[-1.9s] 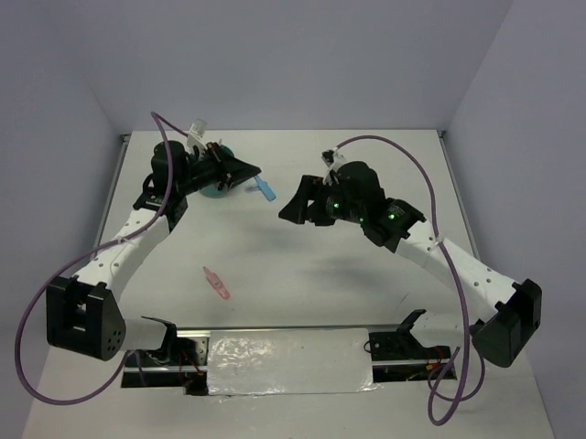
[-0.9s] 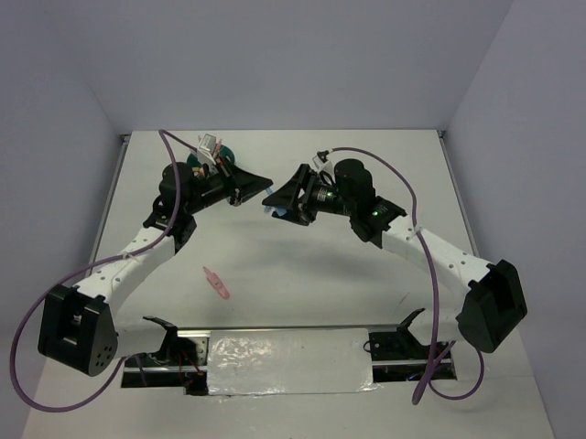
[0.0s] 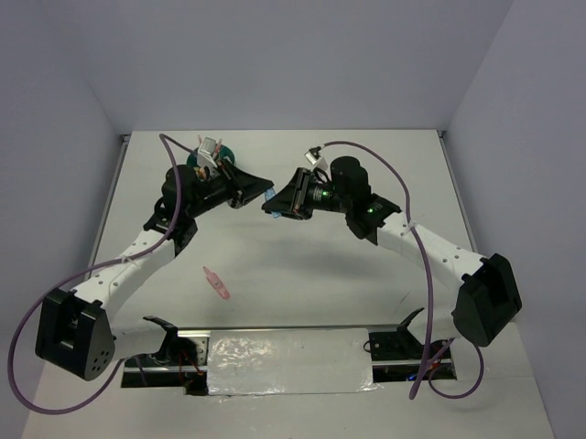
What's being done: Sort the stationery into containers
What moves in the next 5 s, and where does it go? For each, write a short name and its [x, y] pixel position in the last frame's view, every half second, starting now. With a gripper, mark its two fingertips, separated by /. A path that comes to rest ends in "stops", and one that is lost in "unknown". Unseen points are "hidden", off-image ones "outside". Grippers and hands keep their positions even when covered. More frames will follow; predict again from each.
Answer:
blue correction tape: [272, 202] [280, 199] [283, 201] [284, 200] [285, 199] [286, 196] [274, 178] [271, 180] [254, 163] [227, 163] hidden
robot's left gripper: [271, 185]/[273, 182] [265, 175]/[275, 164] [281, 179]/[275, 171] [285, 177]/[277, 172] [285, 178]/[284, 177] [287, 175]/[287, 174] [280, 156]/[280, 155] [275, 169]/[276, 169] [260, 143]/[264, 143] [226, 148]/[230, 150] [221, 154]/[225, 156]
robot's right gripper: [264, 205]/[266, 207] [277, 205]/[279, 206] [281, 215]/[282, 214] [281, 216]/[282, 214] [281, 211]/[282, 210] [282, 205]/[283, 204] [262, 174]/[264, 174] [262, 189]/[263, 188] [305, 177]/[321, 179] [332, 208]/[351, 207] [332, 222]/[350, 219]

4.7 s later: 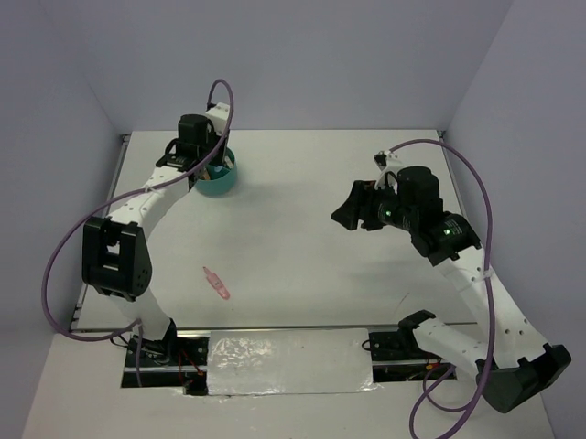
pink correction tape: [217, 283] [217, 283] [217, 283] [217, 283] [217, 283] [217, 282] [224, 278] [273, 254] [261, 218] [262, 209] [263, 206]
robot's left gripper: [221, 149]/[226, 150] [220, 156]/[224, 158] [219, 159]/[225, 162] [212, 155]/[229, 163] [168, 130]/[199, 124] [145, 210]/[174, 192] [142, 204]/[172, 187] [206, 213]/[222, 197] [238, 178]/[252, 170] [248, 190]/[262, 180] [263, 188]/[265, 186]
robot's right gripper: [333, 215]/[351, 213] [330, 224]/[348, 221] [328, 220]/[346, 218] [325, 217]/[343, 215] [258, 256]/[277, 246] [210, 293]/[227, 278] [224, 285]/[229, 280] [274, 254]/[281, 252] [257, 221]/[265, 220] [260, 212]/[268, 211] [260, 208]/[268, 206]

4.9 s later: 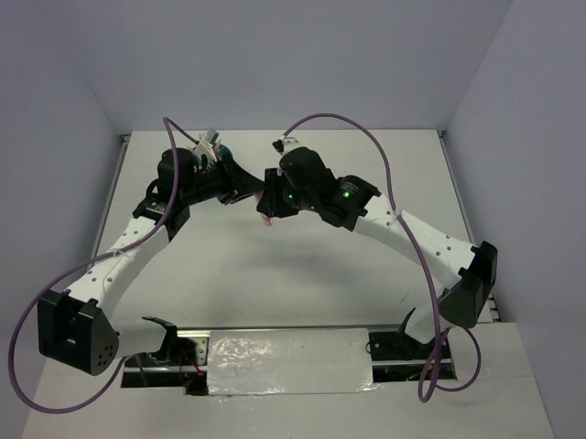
pink correction tape: [263, 206] [262, 208] [257, 212] [251, 210] [245, 204] [240, 187] [240, 173] [247, 182] [251, 189] [253, 187] [255, 184]
robot's left gripper: [261, 188]/[267, 184] [264, 190]/[264, 190] [256, 192]/[256, 191] [246, 189]/[246, 189] [241, 185]/[242, 184] [216, 146]/[216, 146] [240, 156]/[240, 156] [252, 169]/[252, 168] [254, 172]/[254, 172] [257, 166]/[257, 166] [255, 176]/[260, 167]
robot's right gripper: [260, 207]/[268, 205] [260, 214]/[268, 212] [255, 219]/[262, 216] [248, 216]/[255, 214] [244, 213]/[251, 210] [250, 243]/[268, 237] [241, 197]/[253, 203] [248, 177]/[253, 182] [248, 179]/[254, 185] [248, 188]/[252, 192] [248, 189]/[249, 191]

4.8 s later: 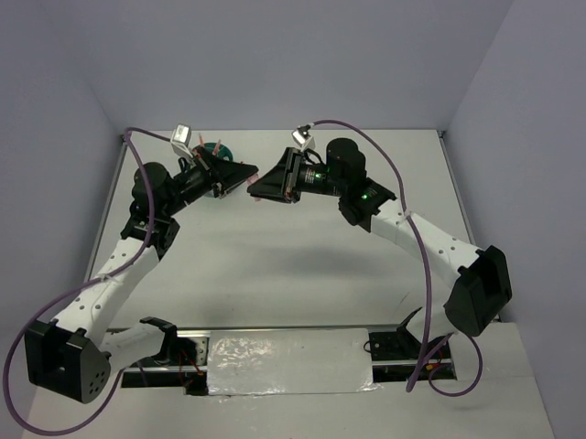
pink correction tape: [254, 186] [257, 181] [261, 177] [255, 177] [247, 177] [245, 176] [244, 174] [243, 174] hidden [253, 177] [259, 185]
robot's left gripper: [257, 168]/[257, 168] [255, 170]/[264, 154] [255, 193]/[260, 167] [265, 178]/[265, 152] [253, 160]/[257, 138] [254, 165]/[256, 158] [255, 164]/[256, 161] [231, 148]/[231, 145] [238, 150]/[239, 148] [242, 154]/[256, 150] [259, 164]/[262, 168]
robot's right gripper: [248, 189]/[250, 191] [252, 189]/[254, 190] [256, 186]/[259, 186] [241, 188]/[244, 188] [249, 196]/[251, 196] [251, 198]/[254, 199] [251, 198]/[254, 198] [228, 178]/[230, 179] [223, 177]/[224, 177] [247, 190]/[249, 189] [254, 199]/[255, 197]

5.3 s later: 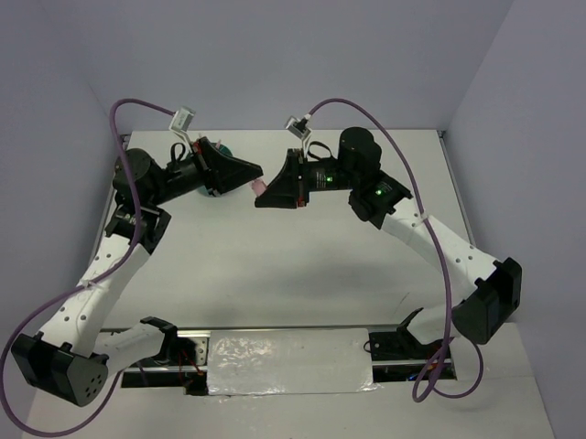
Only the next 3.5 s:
pink correction tape: [259, 188] [218, 160] [202, 166] [201, 171] hidden hidden hidden [201, 172]
robot's left gripper: [261, 168]/[262, 169] [216, 129]/[220, 128] [189, 154]/[193, 153] [187, 157]/[189, 154] [194, 163]/[196, 160] [194, 167]/[201, 159] [187, 170]/[208, 150] [173, 192]/[206, 181]
robot's right gripper: [255, 201]/[256, 198] [310, 193]/[331, 197] [322, 204]/[345, 205] [323, 215]/[346, 213] [318, 216]/[339, 214] [317, 216]/[338, 213] [319, 208]/[341, 204] [379, 179]/[415, 181]

